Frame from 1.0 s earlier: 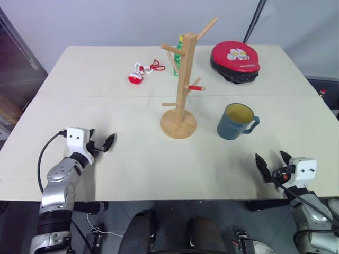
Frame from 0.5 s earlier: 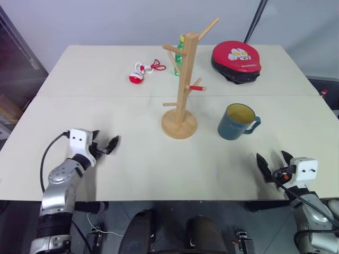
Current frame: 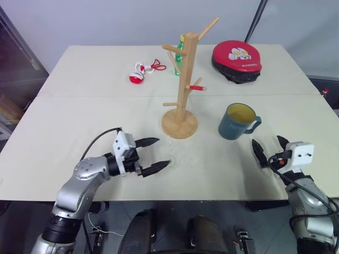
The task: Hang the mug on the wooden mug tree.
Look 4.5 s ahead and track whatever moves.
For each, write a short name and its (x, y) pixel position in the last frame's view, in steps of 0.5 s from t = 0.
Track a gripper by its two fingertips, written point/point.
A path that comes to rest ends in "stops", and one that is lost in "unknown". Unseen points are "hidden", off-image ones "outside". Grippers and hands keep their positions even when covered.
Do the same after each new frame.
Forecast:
blue mug with yellow interior: (238, 122) (237, 121) (235, 120) (229, 118) (216, 115) (204, 111) (193, 108) (192, 108) (193, 108) (190, 108)
left gripper: (159, 139)/(170, 161) (168, 139)/(179, 162) (168, 139)/(179, 163) (164, 135)/(175, 159) (157, 126)/(168, 149) (149, 118)/(161, 140) (146, 113)/(158, 135) (146, 112)/(159, 135) (136, 114)/(150, 132) (121, 117)/(138, 128)
right gripper: (253, 139)/(277, 135) (247, 128)/(270, 123) (244, 126)/(260, 121) (240, 119)/(247, 116) (228, 108)/(233, 105) (216, 98)/(220, 93) (206, 91)/(208, 87) (204, 91)/(207, 85) (224, 103)/(229, 96) (243, 123)/(250, 119)

